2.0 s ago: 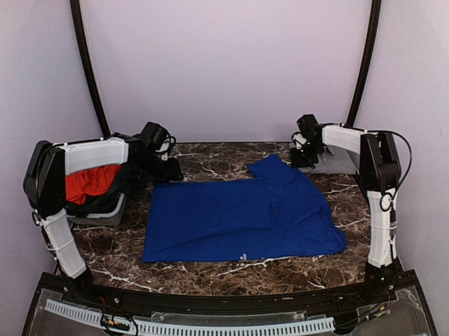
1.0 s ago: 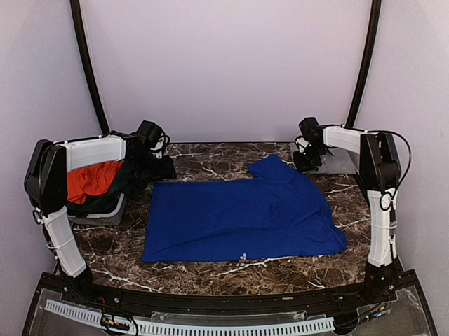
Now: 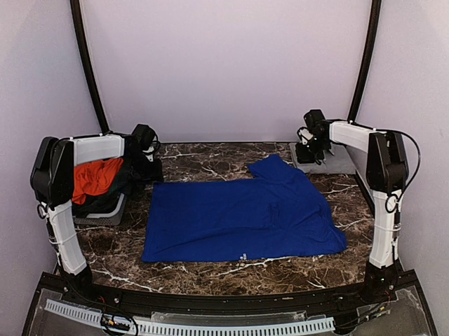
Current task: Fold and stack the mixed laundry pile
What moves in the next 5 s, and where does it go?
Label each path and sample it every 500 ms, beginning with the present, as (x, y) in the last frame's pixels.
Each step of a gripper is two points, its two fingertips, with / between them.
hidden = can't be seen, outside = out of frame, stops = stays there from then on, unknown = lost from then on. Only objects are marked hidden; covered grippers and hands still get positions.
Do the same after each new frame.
robot's left gripper: (152, 183)/(163, 181) (151, 184)/(160, 183) (151, 182)/(160, 181) (151, 183)/(161, 181) (151, 182)/(160, 180) (150, 182)/(159, 181) (148, 183)/(157, 182) (150, 186)/(157, 185) (152, 183)/(159, 182) (157, 181)/(158, 181) (155, 174)/(155, 174)
robot's right gripper: (300, 162)/(301, 162) (298, 163)/(303, 163) (295, 174)/(302, 174) (295, 174)/(302, 173) (296, 174)/(298, 174) (298, 170)/(298, 170) (298, 166)/(299, 166) (298, 167)/(299, 167) (298, 167)/(299, 167) (298, 167)/(299, 167) (301, 163)/(302, 163)

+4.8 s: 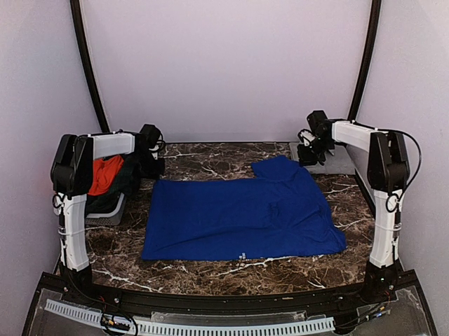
blue t-shirt: (245, 213) (243, 214) (243, 218) (245, 224) (246, 228) (247, 226) (247, 216) (246, 215) (248, 218) stops
robot's left gripper: (157, 178)/(158, 178) (150, 179)/(150, 179) (147, 179)/(147, 179) (138, 194)/(139, 194) (145, 210)/(146, 210) (153, 210)/(153, 210) (156, 189)/(156, 189) (152, 186)/(152, 186) (152, 200)/(152, 201) (152, 204)/(154, 205) (151, 197)/(160, 200)
robot's right gripper: (300, 165)/(300, 165) (304, 166)/(304, 166) (310, 169)/(311, 169) (319, 182)/(319, 182) (320, 201)/(320, 201) (317, 206)/(317, 206) (318, 187)/(318, 187) (322, 196)/(322, 196) (322, 204)/(323, 204) (322, 209)/(322, 209) (319, 196)/(332, 196)

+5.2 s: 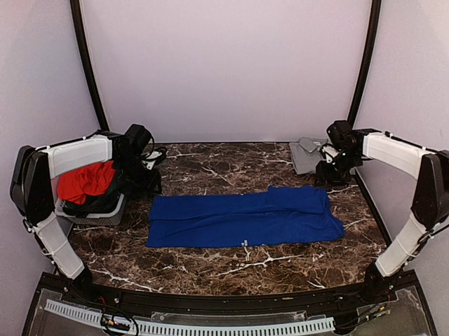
robot's left gripper: (153, 190)/(161, 193) (157, 200)/(165, 203) (169, 194)/(178, 196) (235, 174)/(243, 174) (257, 188)/(264, 186) (266, 188)/(273, 187) (268, 190)/(274, 188) (272, 189)/(272, 189) (276, 189)/(277, 189) (271, 207)/(271, 208) (270, 216)/(270, 216)
robot's right gripper: (315, 185)/(329, 186) (310, 201)/(319, 201) (311, 191)/(322, 191) (310, 184)/(318, 186) (309, 187)/(316, 189) (308, 188)/(314, 189) (306, 187)/(312, 189) (309, 185)/(309, 185) (316, 178)/(317, 178) (312, 200)/(313, 200) (313, 216)/(313, 216)

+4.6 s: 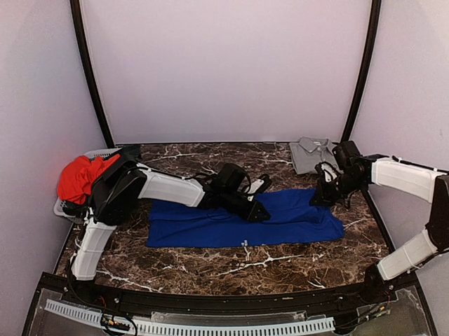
blue t-shirt: (248, 218) (248, 218) (248, 218) (248, 218) (241, 222) (225, 225) (210, 215) (210, 213) (213, 215) (230, 220) (239, 220)
robot's left gripper: (268, 217)/(269, 218) (269, 214)/(270, 215) (263, 212)/(268, 214) (241, 201)/(251, 206) (205, 212)/(213, 215) (181, 233)/(188, 233) (177, 229)/(186, 230) (189, 232)/(197, 235) (199, 241)/(205, 244) (242, 251)/(247, 254) (238, 223)/(246, 226)
robot's right gripper: (310, 203)/(311, 204) (312, 215)/(313, 215) (307, 207)/(308, 207) (312, 196)/(323, 197) (302, 218)/(311, 219) (279, 207)/(287, 206) (249, 170)/(256, 167) (254, 157)/(263, 154) (255, 178)/(261, 176) (256, 169)/(261, 167) (258, 154)/(265, 153)

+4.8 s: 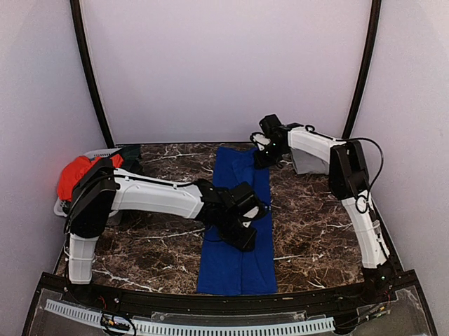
blue t-shirt: (239, 220) (238, 218) (237, 215) (236, 206) stops
robot's left gripper: (245, 244)/(252, 248) (220, 190)/(226, 190) (220, 199)/(225, 199) (223, 179)/(227, 178) (206, 164)/(220, 163) (174, 176)/(194, 174) (183, 249)/(191, 248) (194, 262)/(200, 261) (190, 261)/(196, 261) (194, 260)/(198, 259) (199, 261)/(200, 261)
robot's right gripper: (255, 167)/(262, 165) (258, 170)/(263, 169) (256, 186)/(260, 185) (257, 166)/(262, 166) (263, 135)/(281, 134) (273, 158)/(290, 164) (277, 243)/(286, 246) (264, 261)/(272, 263) (261, 267)/(267, 269) (263, 267)/(266, 268) (265, 266)/(266, 266)

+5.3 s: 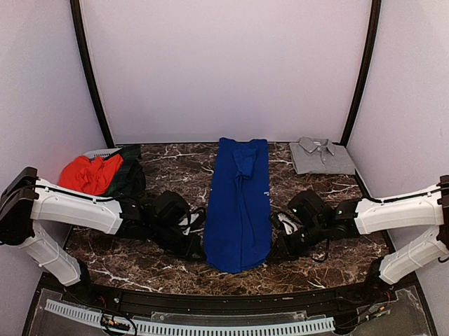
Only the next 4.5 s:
blue t-shirt: (239, 205) (240, 193) (241, 181) (242, 177) stops
robot's left gripper: (205, 259)/(205, 259) (209, 228)/(209, 228) (214, 185)/(215, 185) (217, 173)/(217, 173) (216, 172)/(216, 172) (201, 162)/(218, 159) (226, 203)/(242, 199) (233, 207)/(247, 198) (220, 210)/(232, 199) (203, 203)/(214, 199)
robot's right gripper: (268, 260)/(268, 260) (266, 229)/(267, 229) (264, 182)/(264, 182) (267, 173)/(268, 173) (263, 171)/(264, 172) (266, 145)/(281, 151) (245, 186)/(256, 198) (239, 196)/(249, 211) (254, 198)/(260, 212) (267, 205)/(274, 212)

